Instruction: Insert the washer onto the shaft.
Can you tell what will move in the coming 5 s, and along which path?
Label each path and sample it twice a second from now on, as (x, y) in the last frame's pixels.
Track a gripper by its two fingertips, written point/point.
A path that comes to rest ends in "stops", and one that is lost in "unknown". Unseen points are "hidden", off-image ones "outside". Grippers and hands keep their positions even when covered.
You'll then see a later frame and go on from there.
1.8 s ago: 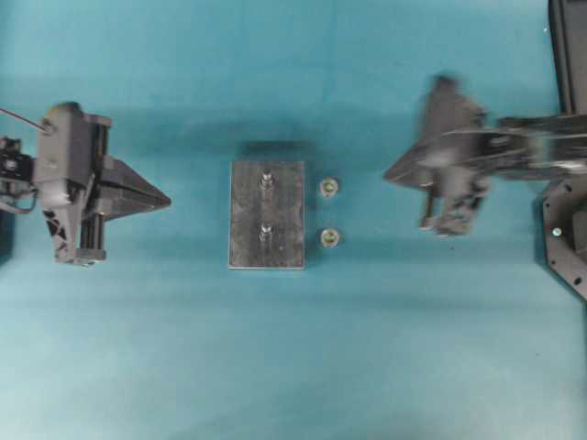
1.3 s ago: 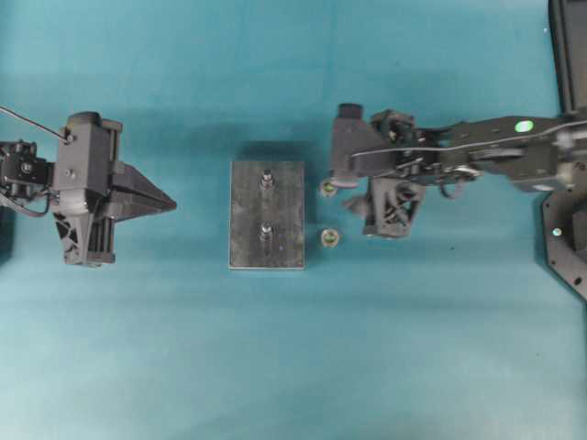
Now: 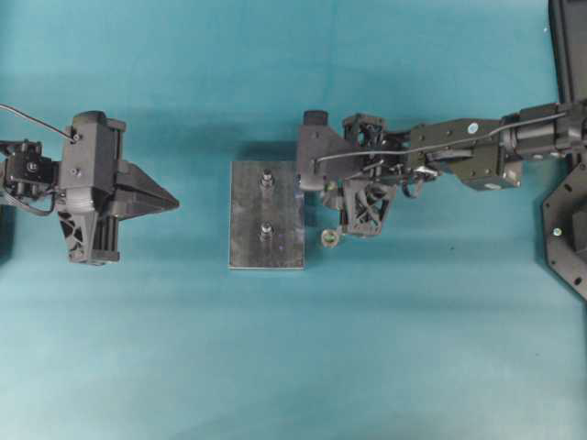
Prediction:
metal washer: (328, 187) (327, 186) (292, 167) (274, 164) (268, 173) (267, 177) stops
left gripper: (179, 203)/(179, 205) (179, 203)/(179, 205) (181, 203)/(181, 205) (183, 202)/(183, 205) (184, 202)/(184, 205) (184, 202)/(184, 204) (184, 202)/(184, 204) (184, 202)/(184, 204) (184, 202)/(184, 204) (184, 202)/(184, 204) (194, 203)/(194, 206)
right gripper: (327, 180)/(326, 199) (326, 180)/(325, 192) (293, 160)/(292, 174) (276, 157)/(275, 171) (271, 166)/(269, 181) (270, 167)/(267, 186) (270, 163)/(266, 195) (291, 170)/(288, 203) (315, 185)/(313, 217) (331, 218)/(331, 250) (328, 223)/(329, 254)

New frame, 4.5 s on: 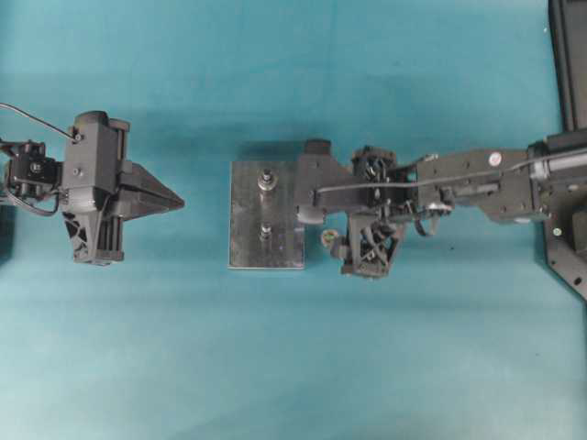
metal washer: (329, 237) (329, 237) (330, 238) (325, 236) (294, 225) (267, 225) (265, 220) (260, 219) (263, 219) (264, 221) (266, 227)
left gripper: (184, 202)/(184, 204) (193, 203)/(193, 206) (200, 205)/(200, 208) stops
right gripper: (331, 218)/(331, 249) (328, 223)/(330, 254) (328, 227)/(329, 250) (324, 229)/(325, 244) (295, 219)/(295, 234) (269, 217)/(269, 232) (267, 213)/(267, 227) (262, 212)/(262, 227) (264, 212)/(264, 227) (266, 214)/(266, 229) (268, 219)/(268, 234)

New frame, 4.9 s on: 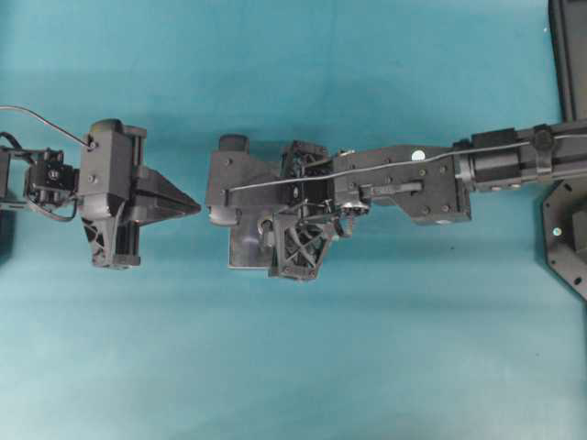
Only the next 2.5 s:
right gripper: (268, 219)/(268, 234) (268, 221)/(268, 237) (266, 220)/(266, 240) (265, 215)/(265, 240) (286, 206)/(284, 236) (307, 199)/(305, 231)

